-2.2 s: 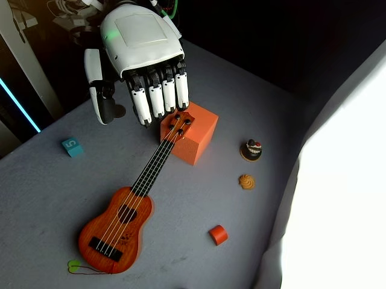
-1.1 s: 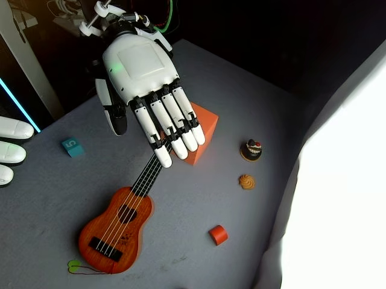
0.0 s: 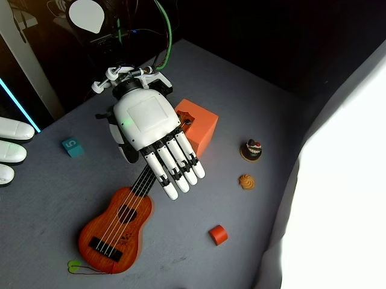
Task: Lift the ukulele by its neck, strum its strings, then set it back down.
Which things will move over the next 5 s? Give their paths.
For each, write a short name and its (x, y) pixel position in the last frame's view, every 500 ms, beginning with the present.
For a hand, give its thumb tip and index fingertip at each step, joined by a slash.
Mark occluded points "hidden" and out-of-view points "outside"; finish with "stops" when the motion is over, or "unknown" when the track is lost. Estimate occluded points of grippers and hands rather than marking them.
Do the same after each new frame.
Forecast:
brown wooden ukulele: (130, 206) (130, 206) (130, 206) (130, 206) (130, 205) (127, 203) (119, 195) (108, 184) (97, 179) (87, 178) (86, 178)
right robot hand: (133, 160)/(174, 197) (136, 165)/(176, 202) (139, 170)/(178, 207) (142, 172)/(177, 207) (144, 169)/(170, 200) (146, 165)/(163, 191) (142, 158)/(152, 179) (138, 146)/(146, 165) (133, 141)/(138, 161) (128, 139)/(132, 160) (128, 139)/(131, 160)
left robot hand: (0, 90)/(31, 132) (0, 90)/(32, 132) (0, 90)/(32, 132) (0, 90)/(32, 132) (0, 90)/(32, 132) (0, 90)/(32, 132) (0, 91)/(33, 133) (0, 109)/(28, 152) (0, 126)/(46, 171) (4, 139)/(69, 184) (21, 137)/(84, 175)

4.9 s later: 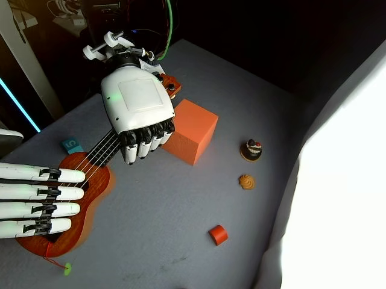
brown wooden ukulele: (86, 178) (85, 177) (86, 176) (85, 175) (85, 177) (86, 179) (79, 189) (84, 193) (86, 199) (83, 203) (84, 203)
right robot hand: (128, 139)/(131, 160) (129, 139)/(133, 161) (130, 139)/(133, 160) (130, 139)/(134, 161) (129, 139)/(134, 161) (129, 139)/(133, 161) (117, 147)/(123, 168) (117, 152)/(124, 171) (114, 160)/(122, 180) (110, 166)/(119, 186) (110, 167)/(121, 187)
left robot hand: (20, 138)/(83, 176) (25, 133)/(89, 169) (27, 125)/(90, 163) (16, 115)/(80, 155) (8, 137)/(53, 180) (0, 160)/(25, 205) (0, 163)/(10, 210) (0, 152)/(13, 197) (0, 146)/(15, 190) (0, 142)/(18, 186) (0, 140)/(19, 184)

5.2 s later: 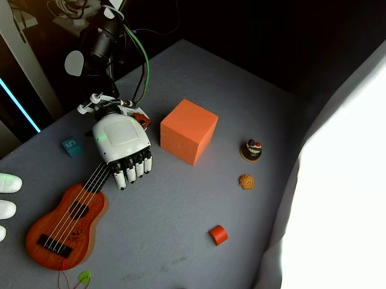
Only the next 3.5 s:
brown wooden ukulele: (84, 203) (84, 208) (85, 212) (87, 214) (89, 215) stops
right robot hand: (110, 167)/(122, 187) (98, 174)/(124, 201) (85, 181)/(126, 214) (76, 176)/(120, 209) (68, 168)/(111, 198) (66, 155)/(113, 174) (62, 145)/(113, 163) (58, 140)/(110, 161)
left robot hand: (0, 140)/(19, 184) (0, 139)/(20, 182) (0, 137)/(20, 181) (0, 140)/(15, 184) (0, 144)/(9, 188) outside outside outside

